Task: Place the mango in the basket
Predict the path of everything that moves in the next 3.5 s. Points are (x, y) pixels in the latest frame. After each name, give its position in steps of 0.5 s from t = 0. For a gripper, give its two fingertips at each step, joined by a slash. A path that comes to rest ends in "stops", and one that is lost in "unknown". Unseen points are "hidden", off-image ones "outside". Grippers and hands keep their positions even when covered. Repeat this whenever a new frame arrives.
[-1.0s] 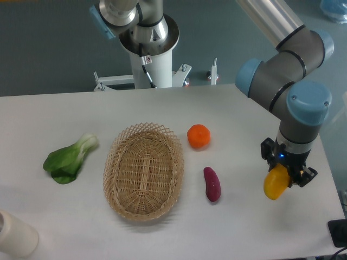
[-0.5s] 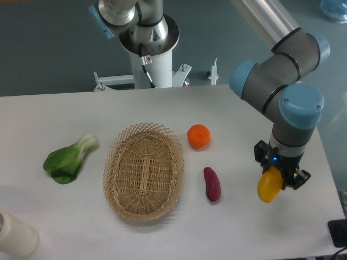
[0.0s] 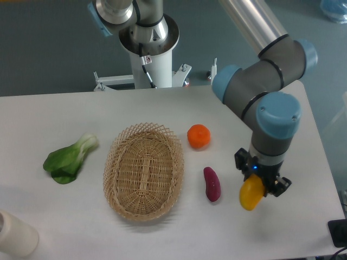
yellow mango: (256, 187) (220, 190) (183, 180) (163, 174) (154, 174) (149, 188) (151, 191) (151, 191)
gripper: (262, 193)/(247, 182) (226, 195)/(212, 184) (184, 184)/(172, 173) (165, 178)/(155, 167) (161, 179)/(147, 163) (162, 183)/(143, 162) (207, 197)/(181, 177) (262, 182)/(237, 161)

